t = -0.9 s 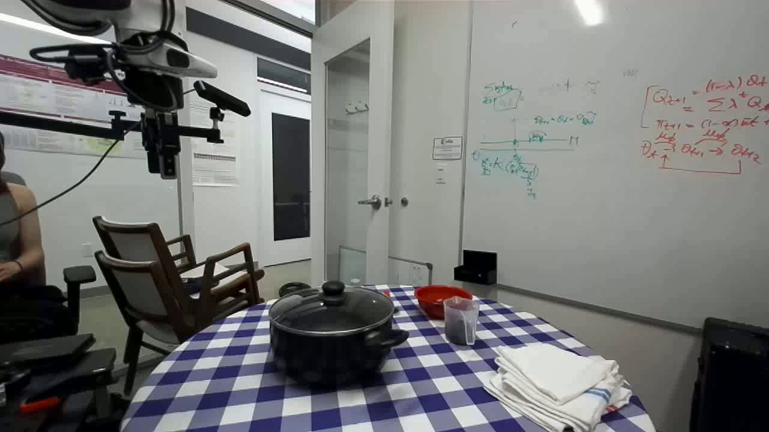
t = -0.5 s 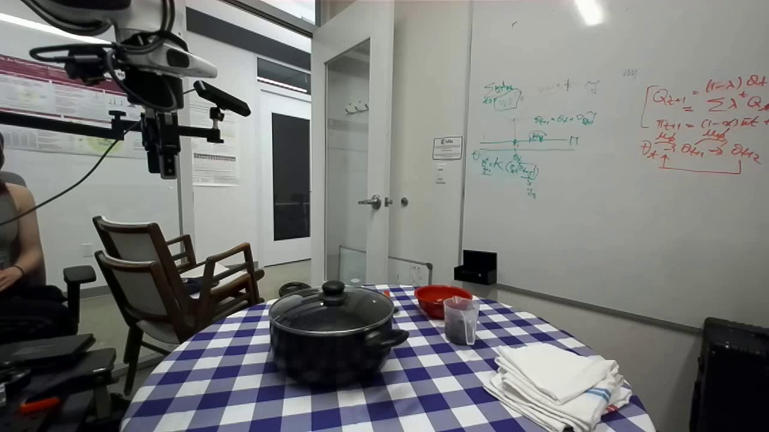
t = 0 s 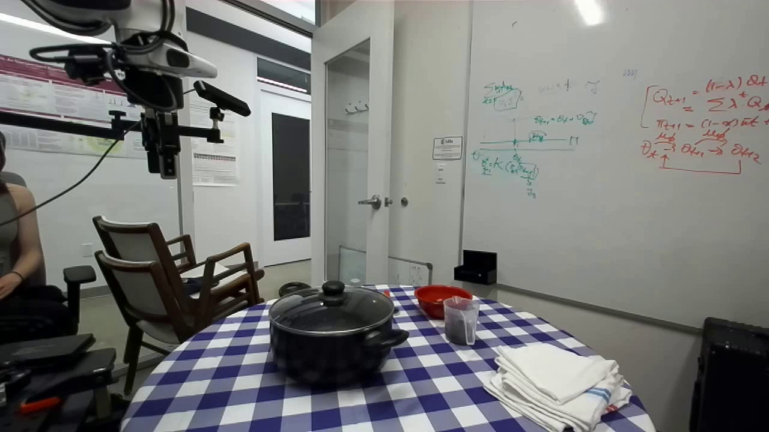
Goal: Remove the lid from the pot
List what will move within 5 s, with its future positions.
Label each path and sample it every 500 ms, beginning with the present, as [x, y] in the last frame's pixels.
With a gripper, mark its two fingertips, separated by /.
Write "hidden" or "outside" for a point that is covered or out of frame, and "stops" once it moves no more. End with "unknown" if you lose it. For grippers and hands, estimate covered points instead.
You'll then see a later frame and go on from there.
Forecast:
glass pot lid: [332, 308] [332, 308] [332, 308] [332, 308] [332, 308] [332, 308] [332, 307] [332, 305] [328, 302] [300, 291] [273, 290]
gripper: [171, 178]/[159, 174] [174, 181]/[163, 176] [224, 211]/[211, 205] [281, 249]/[260, 246] [334, 258]/[308, 255] [343, 281]/[319, 273] [340, 296]/[319, 284] [335, 298]/[324, 290] [337, 286]/[325, 280] [324, 234]/[311, 231] [274, 269]/[268, 261]

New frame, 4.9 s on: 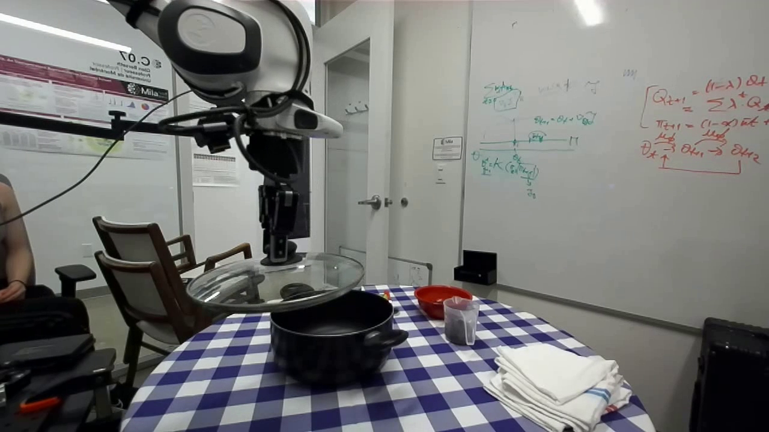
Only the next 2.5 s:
glass pot lid: [276, 281] [253, 348] [287, 390] [317, 422] [334, 429] [341, 428]
gripper: [279, 261]/[272, 255] [251, 327]/[252, 311] [278, 387]/[280, 363] outside/[310, 413] outside/[326, 430] outside/[326, 391]

